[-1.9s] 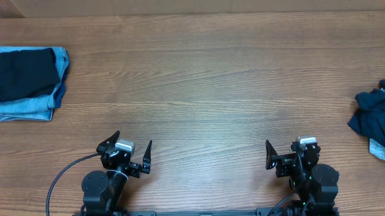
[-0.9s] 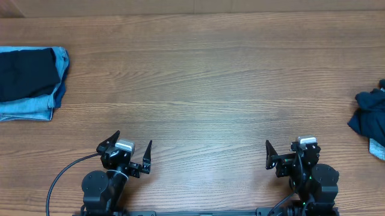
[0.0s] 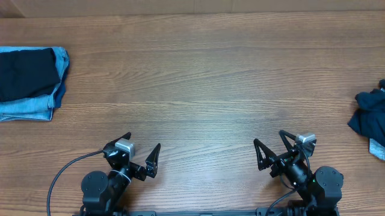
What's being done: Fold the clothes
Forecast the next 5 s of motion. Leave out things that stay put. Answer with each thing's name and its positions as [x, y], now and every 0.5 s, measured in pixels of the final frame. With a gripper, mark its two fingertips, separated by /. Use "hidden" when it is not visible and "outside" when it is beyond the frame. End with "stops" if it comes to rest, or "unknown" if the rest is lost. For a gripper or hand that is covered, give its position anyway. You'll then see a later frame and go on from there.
dark navy t-shirt: [372, 115] [372, 115] [372, 115] [372, 115] [372, 115] [372, 115] [372, 115] [362, 112] [310, 94] [259, 76] [238, 64]
robot's left gripper: [130, 134]/[158, 143] [113, 107]/[147, 114] [139, 72]/[165, 73] [140, 80]/[171, 89] [129, 82]/[162, 89] stops
robot's right gripper: [256, 139]/[279, 131] [265, 123]/[290, 119] [262, 99]/[283, 111] [365, 75]/[381, 104] outside outside outside outside outside outside [277, 26]/[277, 26]

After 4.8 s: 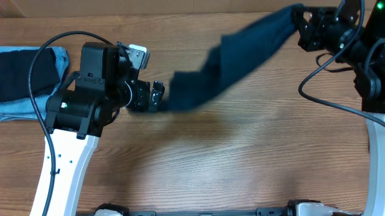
dark navy t-shirt: [229, 65] [253, 62] [277, 60] [346, 75] [242, 96] [242, 96] [242, 96] [242, 96] [242, 96] [242, 96] [231, 98]
robot's left gripper: [128, 81]/[162, 89] [128, 82]/[162, 89] [129, 83]/[162, 90] [129, 82]/[163, 90] [129, 82]/[163, 90] [146, 82]/[177, 92] [195, 74]/[221, 89] [222, 78]/[242, 95] [221, 79]/[235, 90] [218, 80]/[218, 80] [162, 56]/[162, 56]
robot's right gripper: [294, 11]/[295, 11] [270, 28]/[270, 28] [338, 4]/[338, 4] [361, 8]/[361, 8] [210, 57]/[228, 57] [242, 57]/[264, 62] [278, 58]/[298, 71] [278, 62]/[298, 75] [278, 64]/[297, 77] stops

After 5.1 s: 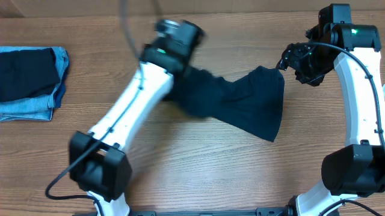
dark navy t-shirt: [229, 98] [193, 99] [185, 100] [185, 100] [185, 100] [185, 100] [189, 100] [199, 103] [206, 105] stops
robot's left gripper: [142, 54]/[143, 54] [84, 70]/[95, 68] [125, 77]/[141, 74] [177, 87]/[193, 90] [169, 90]/[182, 93] [167, 96]/[167, 96] [154, 71]/[154, 71] [144, 83]/[144, 83] [142, 87]/[143, 87] stops
robot's right gripper: [278, 67]/[297, 78] [277, 69]/[299, 81] [271, 82]/[293, 93] [271, 82]/[292, 93] [271, 81]/[293, 92] [271, 80]/[292, 91] [270, 75]/[293, 87] [256, 83]/[277, 94] [235, 70]/[253, 75] [232, 80]/[248, 84] [231, 76]/[246, 79]

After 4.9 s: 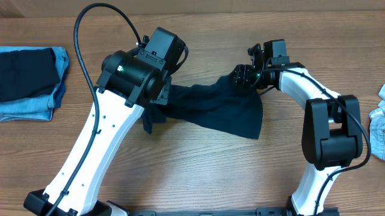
dark navy t-shirt: [206, 105] [206, 105] [206, 105] [206, 104] [206, 104] [206, 104] [206, 104] [206, 104] [208, 101] [202, 66] [194, 63]
robot's left gripper: [142, 87]/[143, 87] [143, 86]/[143, 86] [144, 86]/[144, 86] [144, 86]/[144, 86] [144, 86]/[145, 86] [144, 85]/[145, 86] [144, 85]/[145, 86] [145, 85]/[145, 86] [144, 83]/[145, 83] [124, 62]/[125, 62] [111, 22]/[111, 22]
robot's right gripper: [231, 76]/[245, 80] [232, 76]/[248, 79] [227, 81]/[233, 83] [243, 71]/[244, 71] [256, 60]/[263, 63] [231, 72]/[242, 75] [231, 75]/[240, 78] [228, 81]/[231, 81] [238, 76]/[238, 76] [295, 30]/[295, 30] [308, 25]/[308, 25]

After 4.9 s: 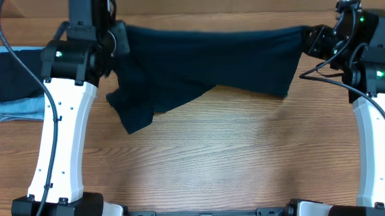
dark navy t-shirt: [194, 67] [196, 47] [207, 29] [198, 40] [188, 69] [192, 73] stops
robot's left gripper: [110, 30]/[111, 30] outside outside [114, 32]/[119, 32] [112, 58]/[127, 57] [139, 49]/[154, 51] [147, 73]/[161, 75] [147, 94]/[162, 95] [149, 106]/[164, 107] [157, 111]/[166, 112] [163, 118]/[165, 119]
robot's right gripper: [306, 29]/[306, 29] outside outside [292, 34]/[292, 34] [286, 71]/[300, 77] [290, 75]/[300, 80] [268, 84]/[279, 90] [252, 87]/[267, 93] [254, 91]/[268, 96] stops

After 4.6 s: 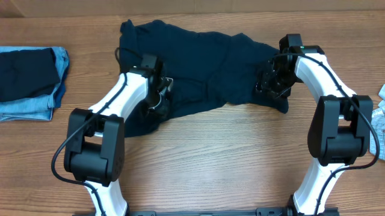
robot's left gripper: [158, 113]/[167, 114] [162, 119]/[162, 119] [151, 114]/[151, 114] [147, 117]/[147, 117] [146, 117]/[147, 117] [147, 114]/[148, 114] stops
robot's right gripper: [254, 91]/[268, 96] [255, 91]/[269, 96] [255, 91]/[269, 97] [266, 85]/[281, 92] [265, 69]/[281, 76] [260, 67]/[275, 71] [258, 74]/[265, 76] [272, 78]/[275, 79] [275, 61]/[290, 65] [259, 59]/[272, 63] [255, 64]/[266, 68]

